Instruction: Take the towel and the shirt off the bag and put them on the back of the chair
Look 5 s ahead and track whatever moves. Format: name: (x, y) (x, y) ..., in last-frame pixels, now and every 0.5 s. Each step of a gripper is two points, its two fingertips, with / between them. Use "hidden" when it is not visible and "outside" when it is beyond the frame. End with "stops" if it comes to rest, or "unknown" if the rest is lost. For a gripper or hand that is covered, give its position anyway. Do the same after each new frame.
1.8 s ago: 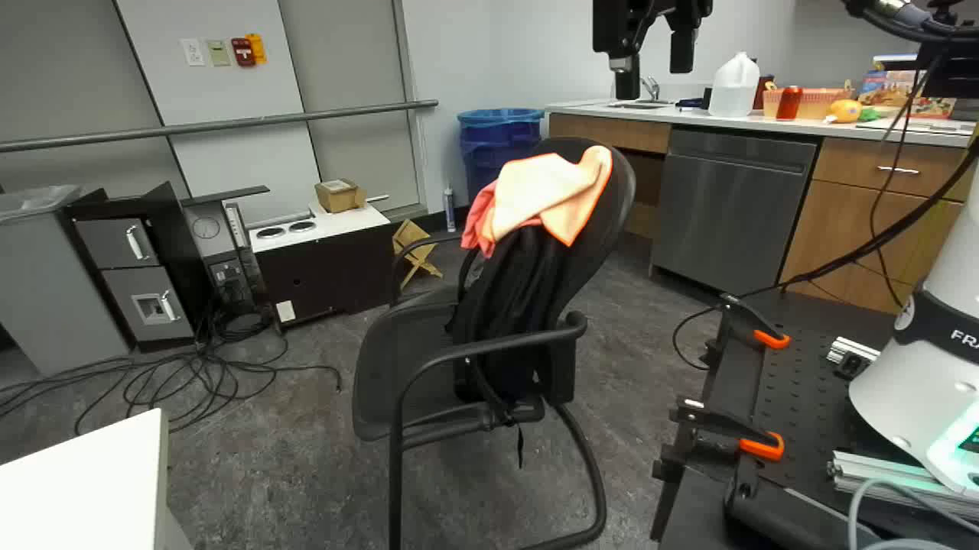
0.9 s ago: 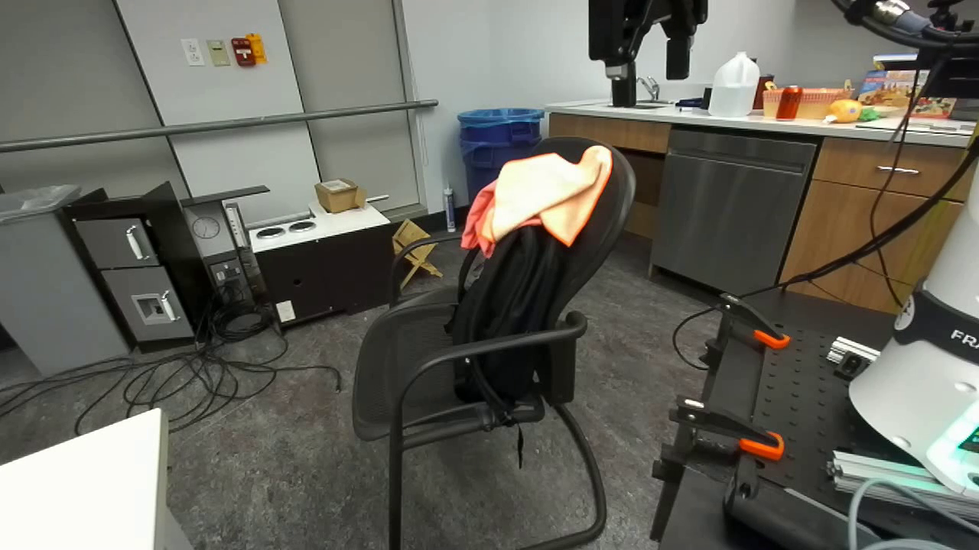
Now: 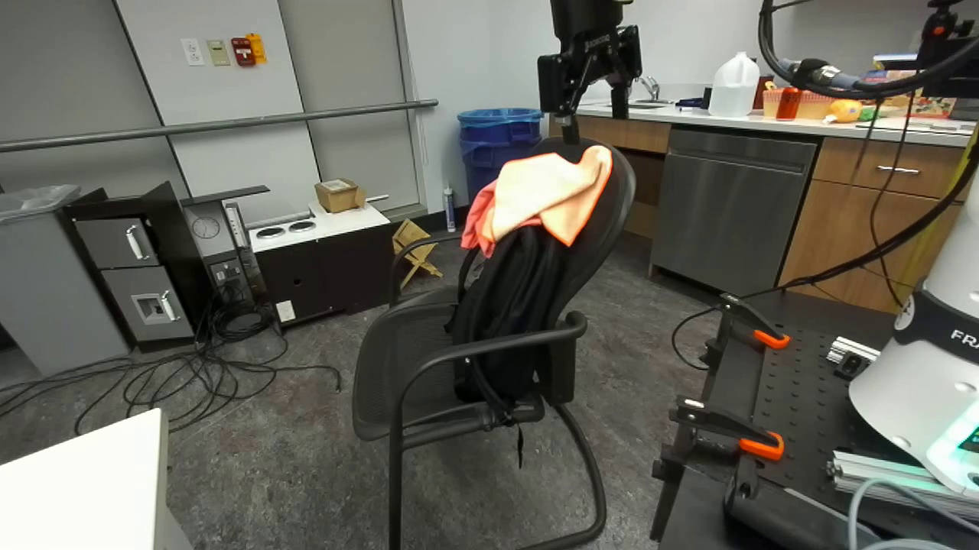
light orange towel: (551, 189) (551, 189) (551, 189) (551, 189) (551, 190) (550, 191) (548, 192) (548, 183) (553, 166) (573, 139) (591, 140)
gripper: (618, 118)/(573, 142) (599, 129)/(555, 148) (591, 139)/(551, 160) (597, 145)/(559, 167) (607, 151)/(571, 173) (606, 159)/(579, 176) (594, 169)/(589, 173) (582, 151)/(581, 152) (568, 101)/(567, 102) (579, 66)/(578, 66) (607, 66)/(606, 66)

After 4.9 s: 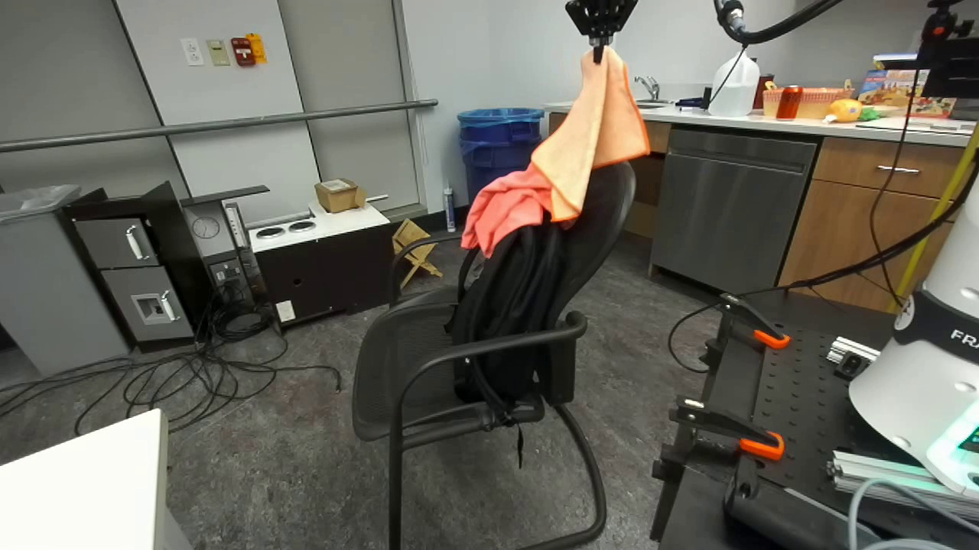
light orange towel: (589, 136) (600, 169) (600, 178) (598, 185) stops
gripper: (603, 62)/(602, 62) (640, 103)/(640, 103) (668, 112)/(668, 113) (686, 104)/(666, 118) (659, 99)/(625, 118) (606, 113)/(571, 126) (571, 136)/(537, 150) (561, 154)/(529, 168) (559, 168)/(534, 179) (545, 167)/(539, 170) (538, 157)/(537, 157)

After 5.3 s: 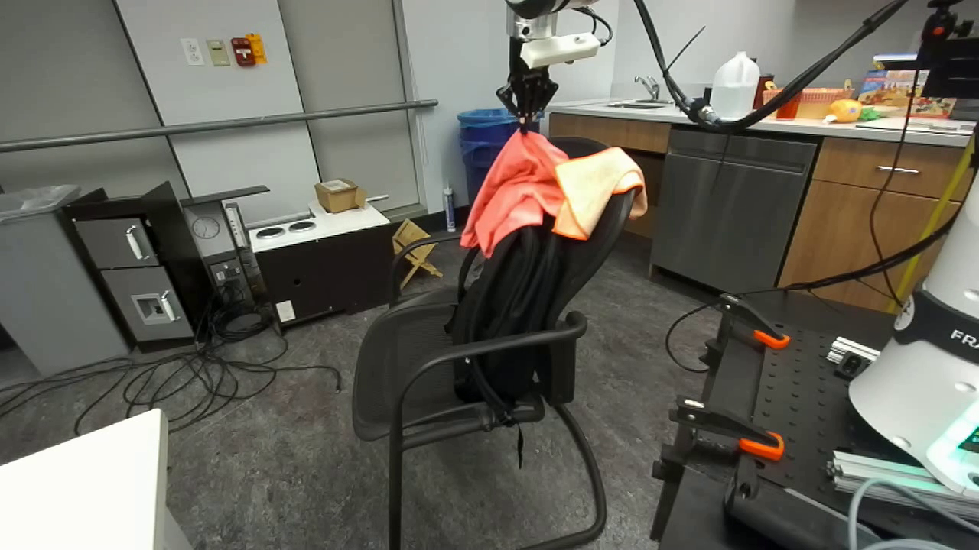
coral pink shirt: (516, 188) (509, 166) (502, 144) (503, 136) (503, 129) (501, 122) (476, 125) (460, 140) (522, 139) (540, 136) (551, 131)
gripper: (526, 131)/(526, 131) (503, 63)/(502, 63) (494, 19)/(493, 19) (506, 2)/(505, 2) outside outside outside outside (535, 18)/(534, 18) (563, 31)/(562, 31) (584, 18)/(583, 18)

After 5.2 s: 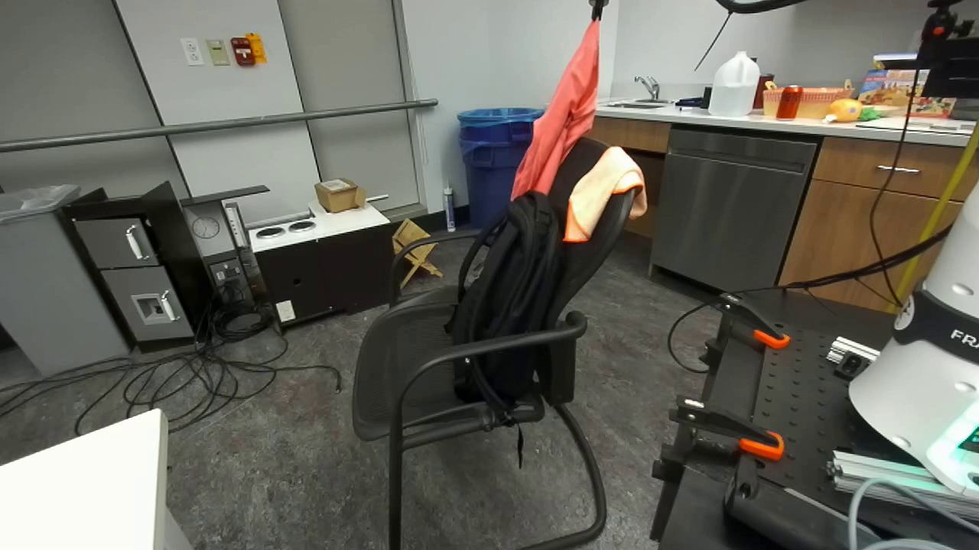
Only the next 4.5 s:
coral pink shirt: (555, 130) (572, 121) (578, 126) (565, 148) (557, 159) stops
gripper: (599, 19)/(598, 19) (643, 21)/(642, 21) (668, 33)/(667, 33) (682, 43)/(664, 49) (681, 26)/(642, 39) (658, 16)/(619, 26) (635, 15)/(594, 18) (630, 1)/outside stops

